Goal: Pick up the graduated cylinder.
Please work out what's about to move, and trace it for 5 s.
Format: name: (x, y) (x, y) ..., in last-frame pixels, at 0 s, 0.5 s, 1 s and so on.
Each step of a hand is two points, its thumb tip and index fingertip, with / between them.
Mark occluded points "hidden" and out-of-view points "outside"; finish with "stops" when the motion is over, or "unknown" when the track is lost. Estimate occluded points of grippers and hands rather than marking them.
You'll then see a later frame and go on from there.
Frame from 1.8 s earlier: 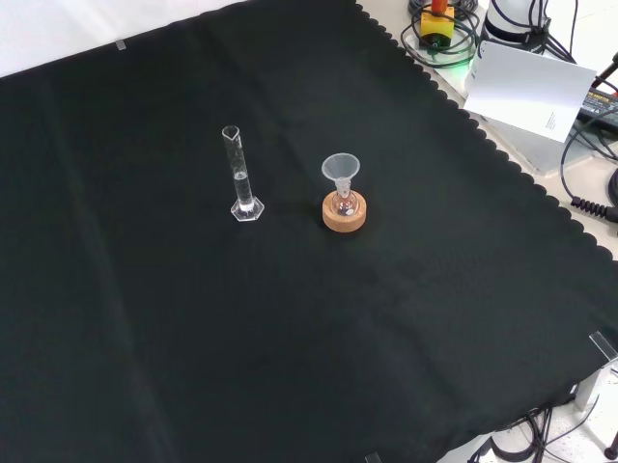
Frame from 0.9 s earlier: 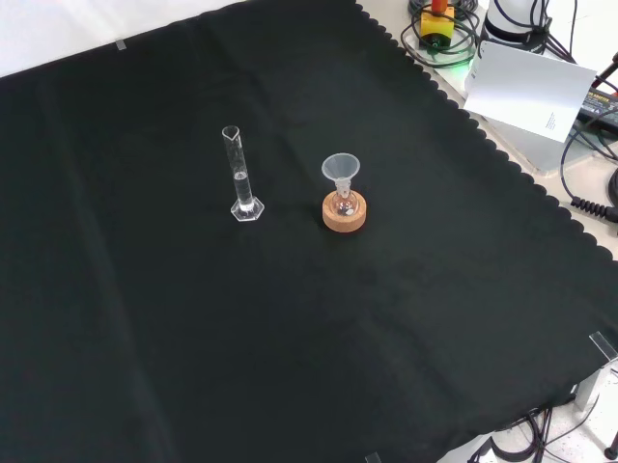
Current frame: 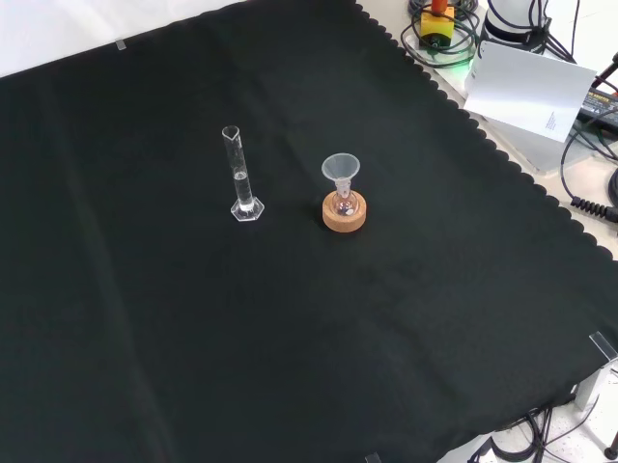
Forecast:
white five-fingered robot hand: outside outside (262, 30)/(199, 21) (255, 60)/(193, 53) (245, 34)/(185, 23) (242, 37)/(178, 26) (250, 73)/(184, 65) (258, 106)/(193, 101) (266, 130)/(201, 131) (265, 145)/(200, 143) (262, 154)/(198, 150)

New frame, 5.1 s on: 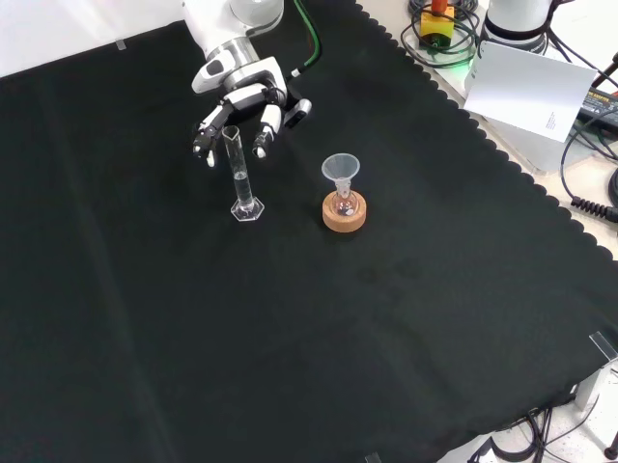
glass graduated cylinder: (240, 176) (240, 176) (240, 176) (240, 176) (240, 176) (240, 176) (240, 176) (240, 175) (240, 172) (239, 169) (235, 148)
white five-fingered robot hand: (261, 155)/(197, 151) (261, 161)/(201, 157) (260, 165)/(203, 162) (261, 171)/(205, 169) (261, 176)/(207, 174) (261, 179)/(212, 180) (260, 181)/(221, 182) (258, 181)/(223, 181) (256, 179)/(225, 180) (253, 176)/(227, 178) (248, 158)/(223, 158)

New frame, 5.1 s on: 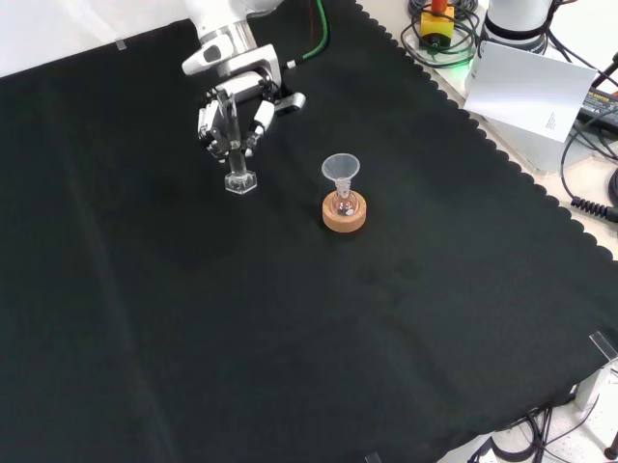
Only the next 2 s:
glass graduated cylinder: (234, 144) (243, 120) (260, 101) (280, 90) (293, 84)
white five-fingered robot hand: (247, 154)/(222, 154) (257, 133)/(232, 132) (274, 116)/(248, 113) (294, 103)/(269, 101) (306, 96)/(281, 95)

